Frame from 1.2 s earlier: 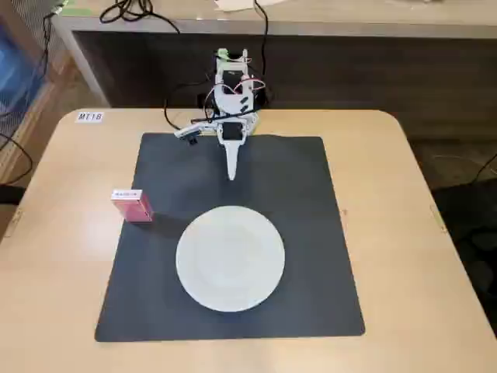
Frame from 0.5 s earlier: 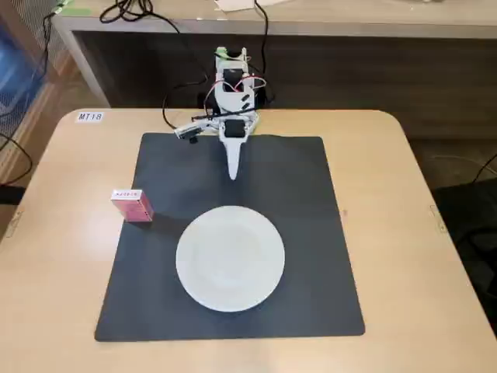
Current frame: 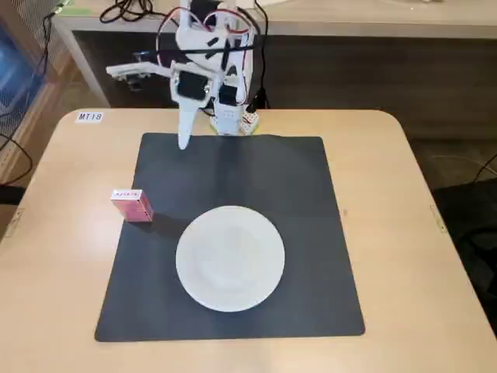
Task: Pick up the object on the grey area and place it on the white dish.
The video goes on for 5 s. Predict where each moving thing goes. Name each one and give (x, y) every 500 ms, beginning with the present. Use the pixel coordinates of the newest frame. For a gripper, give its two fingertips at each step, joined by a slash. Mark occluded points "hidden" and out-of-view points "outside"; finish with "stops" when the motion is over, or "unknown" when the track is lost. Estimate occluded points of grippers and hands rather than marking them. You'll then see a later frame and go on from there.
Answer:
pink card box: (133, 206) (133, 206) (133, 206) (133, 206) (141, 209) (163, 218) (184, 226) (213, 241) (234, 252) stops
white robot gripper: (182, 148)/(184, 145) (151, 159)/(153, 156) (128, 182)/(136, 169) (120, 206)/(134, 183) (133, 220)/(143, 200) (158, 227)/(165, 211) (183, 234)/(186, 221) (215, 248)/(214, 235) (237, 259)/(234, 246) stops

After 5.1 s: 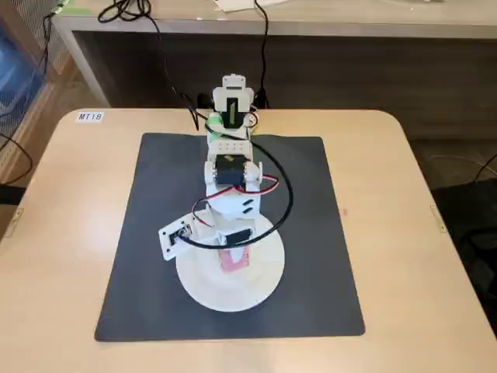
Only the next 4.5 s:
white robot gripper: (236, 262)/(233, 249) (240, 272)/(233, 249) (245, 280)/(233, 247) (246, 278)/(231, 237) (240, 250)/(227, 216) (231, 204)/(225, 184) (222, 158)/(222, 152) (224, 166)/(224, 162) (225, 179)/(226, 175) (224, 179)/(225, 175)

